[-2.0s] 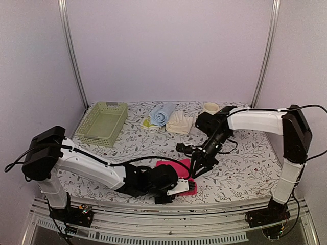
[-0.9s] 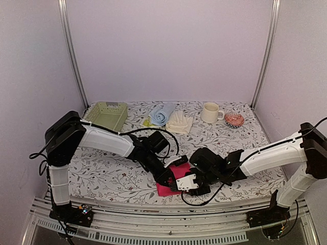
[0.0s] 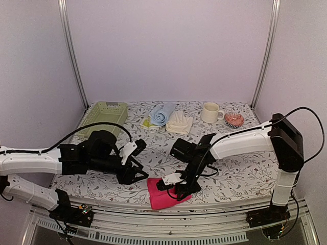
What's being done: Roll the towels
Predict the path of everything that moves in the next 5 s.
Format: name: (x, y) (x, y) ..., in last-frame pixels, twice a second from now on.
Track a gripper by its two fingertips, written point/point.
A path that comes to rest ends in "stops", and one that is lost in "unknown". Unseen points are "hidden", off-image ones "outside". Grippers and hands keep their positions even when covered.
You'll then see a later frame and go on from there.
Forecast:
pink towel: (168, 192) (167, 189) (168, 188) (173, 189) (178, 188) (180, 186) (179, 185) (178, 185) (177, 185) (178, 187) (183, 185)
robot's left gripper: (143, 169)/(148, 177) (151, 180)/(156, 193) (162, 190)/(164, 204) (166, 193)/(167, 198) (173, 190)/(175, 194) (177, 189)/(178, 192) (177, 188)/(179, 190) (157, 174)/(163, 182) (163, 184)/(167, 198) (174, 184)/(175, 196) (178, 183)/(179, 190)
robot's right gripper: (178, 200)/(176, 197) (175, 195)/(175, 195) (175, 194)/(175, 194) (177, 194)/(177, 194) (201, 174)/(199, 168) (194, 188)/(191, 176) (187, 191)/(184, 182) (182, 189)/(181, 186) (181, 188)/(179, 186) (182, 191)/(181, 189) (189, 186)/(187, 181)

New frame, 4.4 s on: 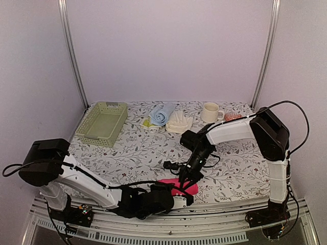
pink towel: (178, 187) (182, 185) (185, 183) (185, 180) (184, 180) (176, 184) (172, 182) (172, 181) stops
robot's left gripper: (173, 184)/(174, 197) (177, 183)/(178, 190) (180, 182)/(181, 187) (181, 178)/(183, 182) (180, 178)/(182, 181) (157, 175)/(162, 184) (150, 179)/(156, 191) (168, 178)/(172, 192) (172, 176)/(174, 191) (175, 176)/(177, 191) (175, 173)/(177, 186)
robot's right gripper: (181, 191)/(181, 189) (187, 188)/(185, 184) (206, 176)/(204, 168) (204, 184)/(202, 171) (195, 183)/(193, 174) (187, 184)/(185, 179) (183, 182)/(182, 179) stops

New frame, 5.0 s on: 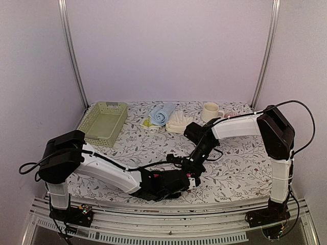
pink towel: (172, 179) (173, 178) (159, 164) (151, 142) (130, 106) (112, 100) (111, 106) (110, 110) (109, 112) stops
robot's left gripper: (175, 173)/(177, 186) (177, 177)/(177, 180) (162, 160)/(163, 164) (154, 142)/(155, 145) (127, 103)/(129, 106) (108, 94)/(110, 97) (112, 102)/(113, 105) (111, 106)/(112, 109) (111, 109)/(113, 116) (111, 105)/(114, 117) (110, 105)/(114, 120)
robot's right gripper: (183, 183)/(182, 180) (193, 180)/(189, 173) (213, 171)/(211, 163) (212, 170)/(210, 162) (212, 170)/(210, 162) (212, 171)/(210, 164) (211, 174)/(209, 168) (210, 177)/(209, 172) stops

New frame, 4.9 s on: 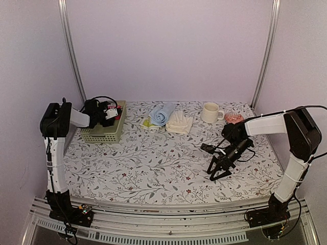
cream towel: (179, 123) (179, 123) (179, 123) (179, 123) (179, 123) (194, 113) (201, 147) (202, 171) stops
light blue towel: (162, 114) (162, 114) (162, 114) (162, 114) (162, 114) (168, 118) (171, 120) stops
robot's left gripper: (110, 104)/(114, 119) (105, 95)/(111, 111) (115, 77)/(132, 92) (119, 99)/(137, 109) (117, 101)/(134, 111) (118, 102)/(135, 111) (130, 109)/(143, 118) (159, 143)/(164, 148) (158, 165)/(162, 168) (152, 162)/(157, 165) (153, 160)/(158, 164)
robot's right gripper: (211, 179)/(208, 173) (211, 167)/(208, 158) (205, 121)/(212, 108) (190, 121)/(196, 116) (185, 134)/(188, 130) (189, 112)/(189, 112) (200, 148)/(200, 148) (226, 140)/(230, 136) (203, 184)/(202, 175) (197, 196)/(195, 186) (198, 192)/(197, 187)

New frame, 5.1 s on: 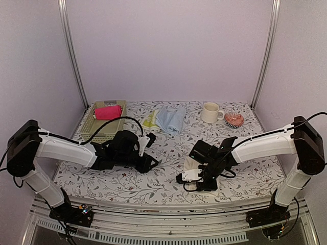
cream towel: (202, 172) (196, 146) (204, 144) (206, 161) (203, 168) (204, 168) (205, 168) (205, 163) (194, 128) (189, 124) (187, 133)
robot's left gripper: (152, 160)/(158, 164) (152, 159)/(158, 163) (155, 152)/(161, 156) (154, 158)/(160, 163) (168, 187)/(170, 198) (166, 190)/(168, 195) (165, 188)/(165, 188) (163, 174)/(163, 174) (141, 112)/(141, 112) (125, 101)/(125, 101) (119, 108)/(119, 108)
robot's right gripper: (198, 189)/(198, 186) (197, 133)/(197, 133) (218, 62)/(218, 62) (237, 150)/(238, 147) (236, 154)/(242, 145) (240, 150)/(247, 143) (236, 141)/(243, 137) (234, 142)/(235, 142) (244, 86)/(245, 86) (248, 90)/(248, 90) (248, 102)/(248, 102)

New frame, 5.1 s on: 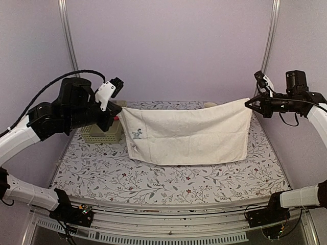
cream towel: (187, 134) (187, 120) (191, 160) (191, 166) (191, 167) (191, 167) (191, 167) (190, 169) stops
robot's left gripper: (121, 110)/(121, 110) (125, 108)/(125, 108) (119, 131)/(119, 131) (138, 136)/(144, 139) (127, 135)/(139, 141) (132, 148)/(138, 151) (142, 178)/(144, 180) (138, 185)/(141, 186) (134, 173)/(141, 176) (127, 147)/(133, 148) (130, 148)/(136, 149)
robot's right gripper: (246, 104)/(246, 103) (245, 103)/(245, 102) (253, 129)/(253, 128) (231, 129)/(235, 128) (238, 131)/(242, 127) (240, 150)/(243, 143) (237, 173)/(239, 169) (238, 178)/(240, 174) (234, 157)/(237, 152) (235, 140)/(239, 138) (230, 145)/(234, 144)

